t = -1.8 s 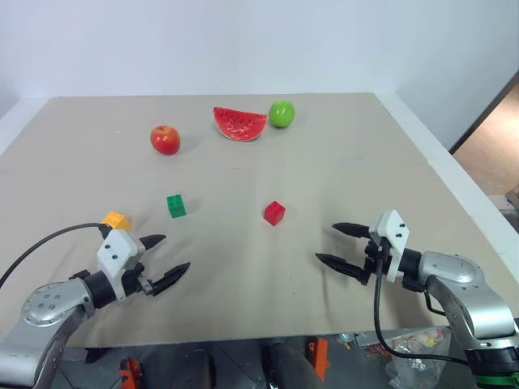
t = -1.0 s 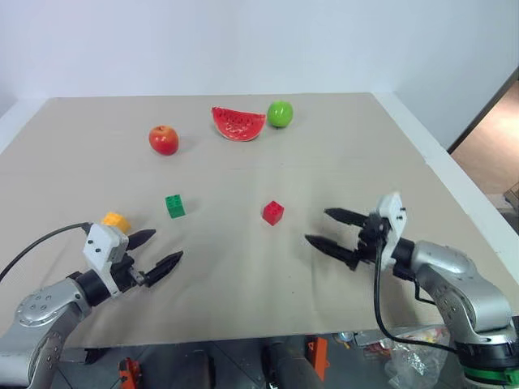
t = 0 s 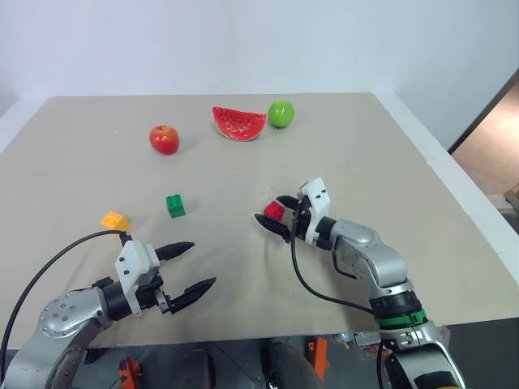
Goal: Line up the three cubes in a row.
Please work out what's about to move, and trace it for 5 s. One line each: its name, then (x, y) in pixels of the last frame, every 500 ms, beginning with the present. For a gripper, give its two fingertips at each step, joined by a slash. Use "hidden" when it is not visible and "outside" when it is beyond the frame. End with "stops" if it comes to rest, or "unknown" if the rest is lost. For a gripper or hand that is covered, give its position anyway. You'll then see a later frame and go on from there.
red cube: (274, 213) (272, 214) (256, 227) (249, 235) stops
green cube: (176, 206) (176, 206) (174, 206) (174, 206) (174, 206) (174, 206) (174, 206) (174, 206) (173, 206) (182, 212) (196, 229)
left gripper: (195, 244)/(217, 278) (195, 240)/(217, 274) (198, 246)/(219, 281) (198, 247)/(220, 283) (176, 236)/(204, 264) (145, 223)/(182, 232) (136, 213)/(175, 210) (153, 205)/(184, 203) (162, 202)/(184, 200) (174, 208)/(190, 210) (190, 222)/(204, 232)
right gripper: (276, 198)/(254, 214) (276, 203)/(264, 211) (254, 215)/(250, 230) (244, 223)/(243, 241) (249, 210)/(248, 238) (252, 197)/(250, 234) (252, 193)/(247, 230) (253, 189)/(247, 226) (256, 189)/(249, 225) (260, 191)/(252, 226) (263, 194)/(256, 230)

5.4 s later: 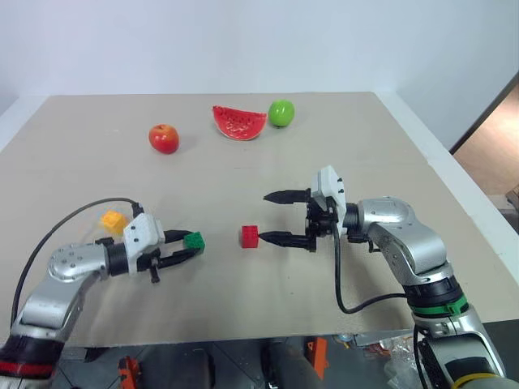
green cube: (194, 243) (198, 234) (206, 242) (203, 241) (202, 241) stops
yellow cube: (114, 224) hidden (111, 224) hidden (108, 224) (110, 223) (109, 224) (107, 225) (108, 225) (129, 236) (154, 251)
left gripper: (193, 233)/(200, 250) (199, 221)/(203, 238) (208, 230)/(210, 247) (205, 229)/(208, 255) (190, 227)/(194, 263) (107, 214)/(141, 230) (80, 215)/(120, 223) (78, 220)/(113, 226) (97, 220)/(122, 228) (124, 229)/(141, 241) (154, 241)/(163, 261)
right gripper: (263, 198)/(258, 235) (259, 212)/(259, 252) (260, 211)/(260, 250) (263, 211)/(262, 250) (261, 209)/(259, 248) (258, 205)/(257, 242) (258, 207)/(259, 243) (261, 209)/(262, 245) (266, 208)/(265, 244) (267, 207)/(266, 243) (271, 205)/(268, 241)

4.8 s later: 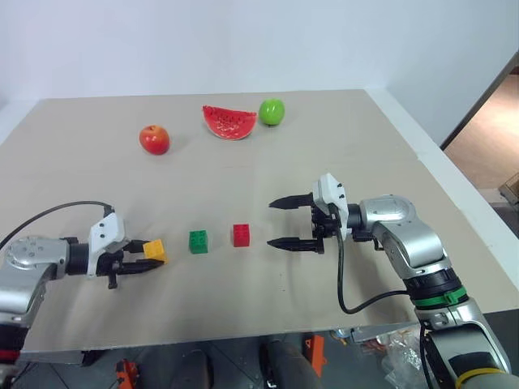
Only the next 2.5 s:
yellow cube: (155, 252) (152, 250) (148, 245) (146, 249) stops
left gripper: (154, 242)/(165, 262) (154, 239)/(161, 259) (149, 234)/(155, 254) (148, 238)/(153, 259) (156, 234)/(152, 271) (127, 206)/(133, 242)
right gripper: (268, 206)/(267, 242) (275, 203)/(271, 240) (272, 207)/(271, 245) (271, 207)/(270, 246) (272, 208)/(270, 246) (277, 190)/(273, 225)

